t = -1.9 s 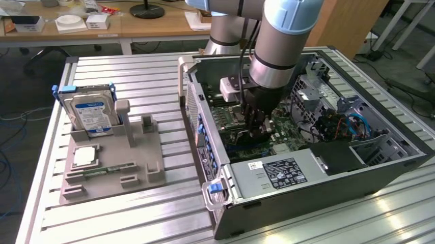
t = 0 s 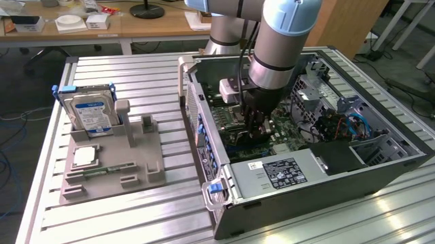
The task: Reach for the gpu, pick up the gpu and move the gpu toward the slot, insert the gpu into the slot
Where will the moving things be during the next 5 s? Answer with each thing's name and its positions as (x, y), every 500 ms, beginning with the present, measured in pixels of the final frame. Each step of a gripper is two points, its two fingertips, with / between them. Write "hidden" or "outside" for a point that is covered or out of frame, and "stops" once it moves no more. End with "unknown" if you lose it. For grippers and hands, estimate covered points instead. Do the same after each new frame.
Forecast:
gripper: (247, 135)/(249, 140) (246, 135)/(249, 140) (246, 136)/(248, 141) (246, 136)/(248, 141) (246, 136)/(248, 141) (246, 132)/(250, 140) (248, 128)/(251, 135) (248, 126)/(252, 133) (249, 126)/(252, 132) stops

